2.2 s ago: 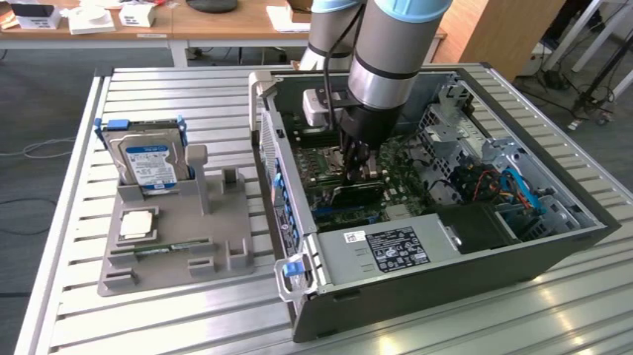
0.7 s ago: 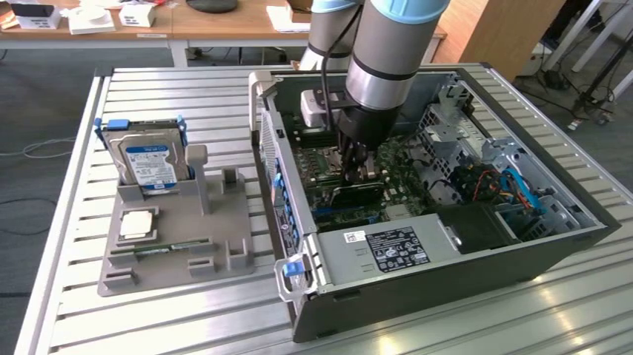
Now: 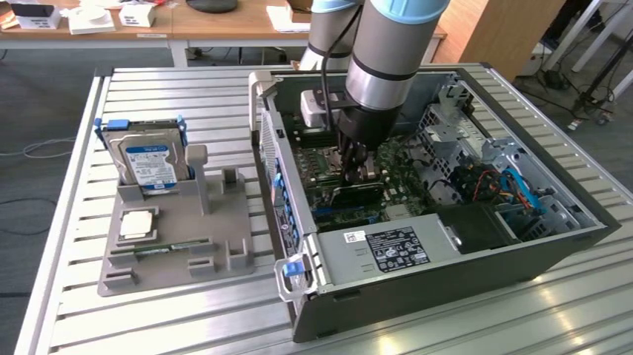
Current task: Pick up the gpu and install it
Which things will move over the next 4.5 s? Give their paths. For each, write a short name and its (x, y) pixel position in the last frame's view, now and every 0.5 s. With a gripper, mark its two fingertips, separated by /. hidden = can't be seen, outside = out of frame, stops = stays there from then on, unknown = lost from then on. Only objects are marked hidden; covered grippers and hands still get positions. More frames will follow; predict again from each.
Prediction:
black robot gripper: (349, 187)/(348, 182) (349, 187)/(348, 182) (349, 187)/(348, 181) (349, 182)/(348, 176) (350, 177)/(349, 170) (351, 173)/(350, 166) stops

